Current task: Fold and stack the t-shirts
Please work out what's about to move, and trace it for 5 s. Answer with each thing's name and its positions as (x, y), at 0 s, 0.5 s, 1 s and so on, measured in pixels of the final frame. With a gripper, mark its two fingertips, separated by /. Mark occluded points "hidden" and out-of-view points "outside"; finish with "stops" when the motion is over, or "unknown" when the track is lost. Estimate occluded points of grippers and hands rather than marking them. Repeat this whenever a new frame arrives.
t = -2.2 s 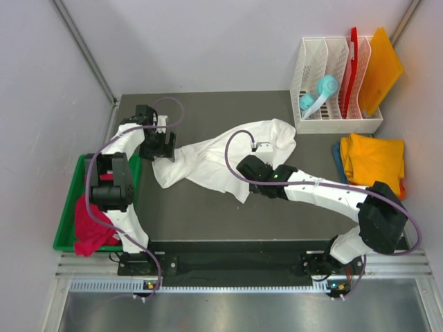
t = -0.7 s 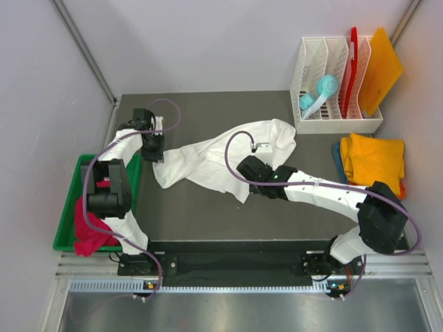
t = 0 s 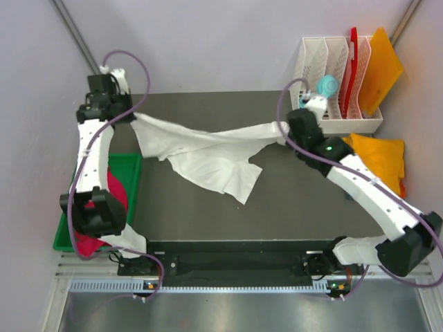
white t-shirt: (208, 152) (211, 135) (235, 127) (233, 151) (218, 136) (210, 98) (212, 120) (219, 179) (221, 194) (218, 182) (216, 171)
robot's left gripper: (133, 118)/(133, 118) (96, 80)/(96, 80) (45, 70)/(45, 70) (56, 92)/(56, 92) (98, 57)/(98, 57) (81, 36)/(81, 36) (44, 70)/(44, 70) (47, 100)/(47, 100) (130, 111)/(130, 111) (142, 112)/(142, 112) (139, 89)/(139, 89)
robot's right gripper: (294, 134)/(295, 134) (328, 92)/(328, 92) (414, 70)/(414, 70) (396, 82)/(396, 82) (322, 60)/(322, 60) (321, 44)/(321, 44) (388, 81)/(388, 81) (380, 85)/(380, 85) (301, 110)/(301, 110) (278, 104)/(278, 104) (277, 93)/(277, 93)

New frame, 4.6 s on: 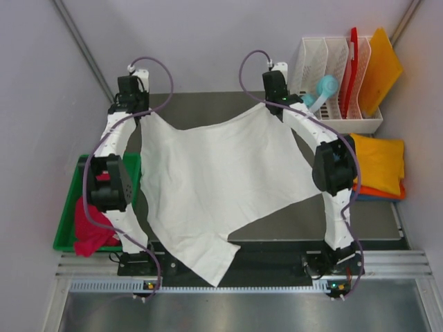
white t-shirt: (217, 180) (215, 169) (214, 161) (215, 165) (217, 167) (218, 170) (219, 172) stops
robot's left gripper: (142, 108)/(142, 108) (139, 89)/(139, 89) (142, 99)/(142, 99) (140, 103)/(140, 103) (145, 121)/(145, 121) (148, 133)/(148, 133) (145, 140)/(145, 140) (150, 162)/(150, 162) (155, 180)/(155, 180) (147, 180)/(162, 182) (143, 159)/(165, 162)
robot's right gripper: (277, 100)/(277, 100) (278, 92)/(279, 92) (276, 92)/(276, 92) (280, 112)/(280, 112) (284, 111)/(284, 111) (287, 115)/(288, 115) (289, 119)/(289, 119) (289, 121)/(289, 121) (289, 127)/(289, 127) (287, 127)/(291, 128) (279, 113)/(294, 116)

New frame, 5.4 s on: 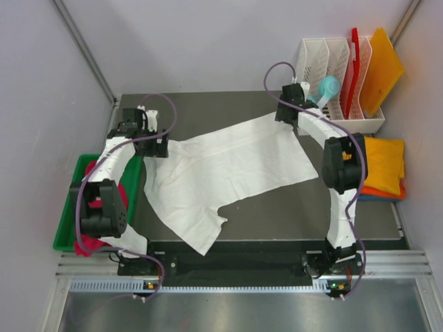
white t-shirt: (220, 174) (220, 174) (220, 174) (220, 174) (220, 174) (220, 174) (220, 174) (218, 169) (214, 161) stops
robot's left gripper: (145, 154)/(167, 155) (146, 155)/(167, 155) (147, 155)/(168, 155) (146, 160)/(164, 159) (145, 162)/(162, 162) (155, 146)/(158, 146) (169, 156)/(169, 156) (167, 145)/(167, 145) (159, 127)/(164, 129) (149, 120)/(169, 123) (140, 131)/(163, 131)
robot's right gripper: (282, 118)/(298, 121) (281, 107)/(281, 107) (272, 125)/(272, 125) (275, 127)/(276, 127) (279, 130)/(281, 131) (263, 124)/(268, 125) (248, 140)/(253, 140) (252, 150)/(258, 149) (256, 153)/(261, 154) (256, 158)/(262, 158) (269, 154)/(271, 154)

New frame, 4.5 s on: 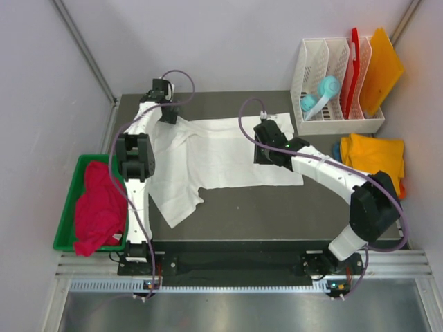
robot's left gripper: (150, 119)/(170, 123) (139, 129)/(163, 129) (150, 166)/(169, 167) (147, 171)/(167, 171) (155, 132)/(166, 132) (174, 134)/(186, 134) (177, 135)/(186, 136) (181, 137)/(181, 137) (179, 140)/(179, 140) (176, 158)/(195, 160) (172, 141)/(179, 140)
robot's right gripper: (256, 158)/(262, 158) (269, 154)/(271, 154) (273, 156)/(275, 157) (275, 159)/(278, 159) (244, 138)/(248, 139) (256, 145)/(259, 145) (259, 153)/(262, 153) (256, 154)/(259, 154) (252, 158)/(254, 158) (250, 161)/(252, 161) (249, 162)/(251, 162)

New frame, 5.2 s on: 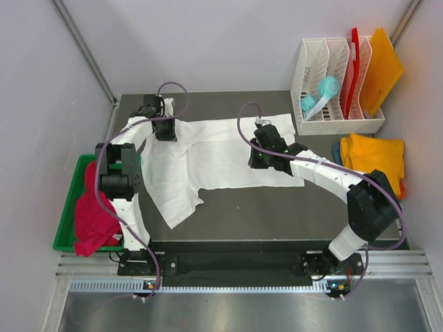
robot's left gripper: (176, 141)/(176, 141) (179, 151)/(179, 151) (187, 153)/(187, 153) (193, 158)/(195, 158) (160, 120)/(166, 119) (165, 141)/(171, 141) (158, 142)/(163, 142) (151, 146)/(168, 144) (142, 136)/(164, 136) (147, 167)/(168, 167) (151, 179)/(171, 180)
robot's right gripper: (250, 163)/(251, 163) (249, 165)/(250, 165) (245, 169)/(246, 169) (247, 166)/(248, 166) (267, 156)/(267, 157) (274, 160)/(274, 160) (279, 162)/(279, 162) (282, 163)/(284, 163) (292, 162)/(296, 164) (275, 187)/(285, 189) (257, 185)/(266, 186)

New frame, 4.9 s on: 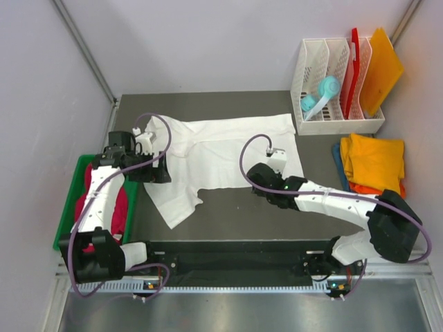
robot's left gripper: (150, 179)/(171, 180) (156, 180)/(176, 179) (154, 178)/(174, 177) (146, 172)/(168, 171) (148, 170)/(169, 173) (149, 160)/(171, 161) (154, 160)/(175, 163) (154, 160)/(175, 163) (153, 161)/(174, 162) (152, 150)/(175, 150) (161, 167)/(186, 158)
robot's right gripper: (256, 183)/(264, 185) (282, 190)/(288, 193) (298, 175)/(303, 179) (308, 175)/(314, 179) (315, 153)/(322, 156) (319, 160)/(327, 164) (322, 161)/(330, 165) (321, 156)/(330, 160) (315, 164)/(324, 168) (311, 168)/(321, 170) (310, 166)/(320, 169)

